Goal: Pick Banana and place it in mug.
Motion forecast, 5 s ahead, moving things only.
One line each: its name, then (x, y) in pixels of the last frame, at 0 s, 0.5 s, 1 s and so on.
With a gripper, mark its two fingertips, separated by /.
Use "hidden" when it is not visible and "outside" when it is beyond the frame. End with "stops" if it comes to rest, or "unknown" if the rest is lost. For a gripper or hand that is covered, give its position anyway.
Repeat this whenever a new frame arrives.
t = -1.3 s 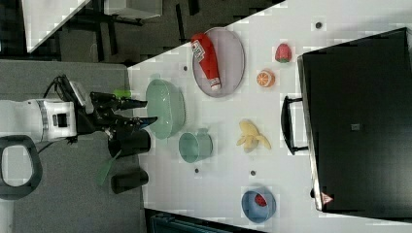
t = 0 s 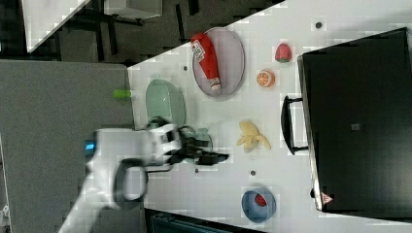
yellow peeled toy banana: (252, 135) (252, 135) (252, 135) (250, 136) (246, 138) (205, 139) (163, 141) (155, 144) (158, 146) (168, 146) (180, 145)
black two-finger gripper: (229, 156)/(218, 153) (242, 151)/(232, 148) (256, 145)/(247, 143) (261, 143)/(253, 141) (256, 145)/(249, 144) (215, 148)/(209, 146) (175, 151)/(168, 148) (166, 153)/(160, 150) (168, 154)/(161, 151) (172, 155)/(164, 148) (177, 156)/(167, 145)

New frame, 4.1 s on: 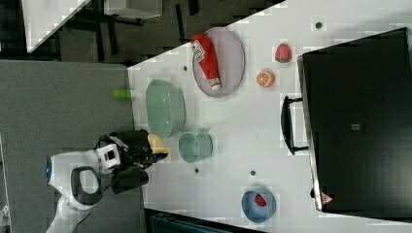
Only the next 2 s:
yellow peeled toy banana: (158, 147) (170, 146) (182, 145) (192, 144) (192, 144)
black two-finger gripper: (168, 154)/(162, 151) (173, 155)/(164, 148) (177, 156)/(167, 145) (177, 157)/(165, 139) (148, 153)/(136, 122)

